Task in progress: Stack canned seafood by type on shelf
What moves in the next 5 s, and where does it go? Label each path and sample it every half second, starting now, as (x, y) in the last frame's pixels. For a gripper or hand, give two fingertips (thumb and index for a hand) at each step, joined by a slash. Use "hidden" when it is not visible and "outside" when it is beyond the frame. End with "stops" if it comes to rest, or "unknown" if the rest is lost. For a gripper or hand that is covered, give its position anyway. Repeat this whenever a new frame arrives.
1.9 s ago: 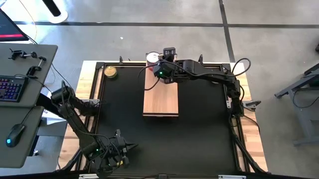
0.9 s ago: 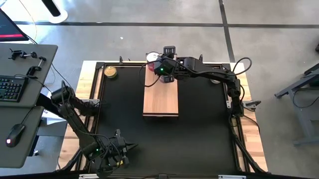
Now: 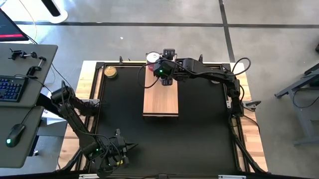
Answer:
red-labelled can: hidden hidden (98, 156) (98, 156) (98, 156) hidden hidden hidden (155, 149) (159, 147) (160, 147)
left gripper: (139, 144)/(137, 143) (135, 140)/(132, 138) (131, 135)/(128, 134) (120, 145)/(118, 138) (106, 160)/(105, 147) (102, 162)/(104, 149) (121, 159)/(124, 147) (140, 157)/(144, 144) (149, 156)/(153, 143) (144, 156)/(148, 143) (153, 155)/(157, 142)
right gripper: (164, 76)/(166, 58) (161, 82)/(164, 65) (158, 88)/(162, 71) (161, 113)/(163, 98) (170, 146)/(169, 133) (183, 163)/(181, 153) (189, 168)/(186, 158) (194, 173)/(191, 163) (192, 171)/(189, 160) (178, 158)/(176, 144) (169, 154)/(167, 141)

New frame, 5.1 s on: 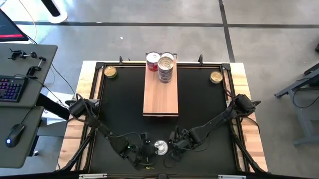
left gripper: (156, 154)/(159, 142) (157, 154)/(159, 142) (155, 154)/(158, 142) (154, 155)/(156, 143) (153, 154)/(155, 142) (153, 154)/(154, 142) (152, 154)/(153, 142) (144, 155)/(146, 141) (136, 156)/(137, 140) (129, 153)/(131, 139) (125, 146)/(127, 138)
right gripper: (168, 154)/(165, 141) (165, 155)/(162, 140) (163, 154)/(160, 142) (162, 154)/(158, 143) (162, 153)/(159, 143) (164, 153)/(160, 142) (165, 153)/(162, 141) (162, 152)/(159, 141) (159, 152)/(155, 142) (155, 151)/(151, 142) (152, 145)/(149, 135)

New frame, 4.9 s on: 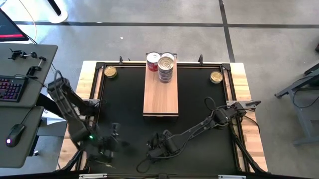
red-labelled can: hidden (149, 118) (166, 63) (165, 41) (158, 44) (154, 50) (153, 54) (152, 55) stops
left gripper: (126, 151)/(129, 142) (119, 126)/(119, 123) (142, 116)/(142, 114) (154, 96)/(154, 94) (156, 82)/(155, 81) (148, 76)/(146, 74) (140, 74)/(139, 72) (139, 75)/(138, 74) stops
right gripper: (154, 150)/(149, 141) (147, 125)/(147, 112) (167, 69)/(165, 59) (167, 44)/(165, 39) (160, 45)/(158, 42) (156, 50)/(153, 46) (153, 52)/(150, 49) (152, 53)/(149, 50) (153, 54)/(150, 50) stops
human hand: outside outside outside (191, 177)/(199, 173) (183, 175)/(193, 169) (178, 176)/(187, 171) (178, 178)/(185, 174) outside outside outside outside

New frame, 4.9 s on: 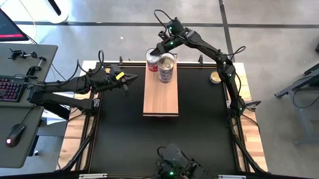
short gold can: (216, 77) (216, 77) (216, 77) (216, 77) (216, 77) (216, 77) (216, 77) (216, 77) (215, 77) (207, 82) (196, 95)
right gripper: (153, 56)/(150, 53) (153, 54)/(150, 51) (153, 53)/(149, 50) (164, 41)/(161, 39) (175, 30)/(172, 27) (189, 44)/(187, 39) (204, 71)/(202, 62) (212, 81)/(213, 69) (213, 83)/(215, 71) (206, 88)/(207, 76) (195, 101)/(195, 89)
human hand: outside (177, 178)/(184, 174) (177, 178)/(184, 173) (189, 173)/(196, 167) (200, 169)/(207, 162) outside outside outside outside outside outside

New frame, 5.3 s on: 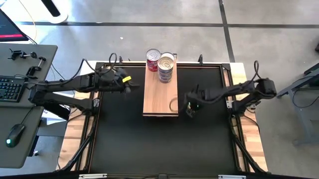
short gold can: (192, 106) (191, 131) (181, 147) (170, 149) (170, 149) (168, 151) (167, 152) (165, 153) stops
left gripper: (141, 87)/(139, 85) (141, 114)/(139, 111) (145, 140)/(139, 130) (153, 156)/(146, 137) (158, 156)/(160, 143) (160, 157)/(162, 145) (162, 158)/(164, 146) (162, 159)/(165, 147) (160, 159)/(164, 148) (154, 158)/(156, 145) (147, 152)/(149, 143)
right gripper: (191, 112)/(192, 100) (191, 137)/(188, 125) (183, 153)/(179, 142) (176, 155)/(171, 144) (183, 156)/(179, 143) (178, 157)/(174, 145) (173, 157)/(169, 146) (169, 158)/(165, 147) (169, 155)/(165, 148) (168, 156)/(164, 150) (167, 156)/(163, 150)

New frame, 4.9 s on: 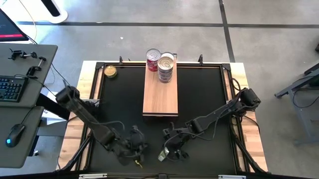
short gold can: (163, 155) (163, 155) (160, 154) (157, 152) (150, 137) (162, 99) (165, 90) stops
left gripper: (145, 156)/(148, 144) (157, 138)/(155, 136) (157, 141)/(156, 139) (144, 132)/(142, 130) (132, 125)/(130, 124) (124, 136)/(122, 134) (125, 141)/(123, 139) (128, 143)/(125, 142) (128, 143)/(125, 142) (131, 130)/(129, 129) (134, 118)/(132, 116)
right gripper: (167, 156)/(163, 150) (167, 157)/(162, 150) (164, 156)/(159, 150) (161, 155)/(157, 149) (152, 142)/(151, 131) (162, 105)/(163, 93) (164, 96)/(166, 84) (164, 96)/(165, 84) (164, 97)/(165, 84) (167, 98)/(169, 84) (170, 99)/(172, 84)

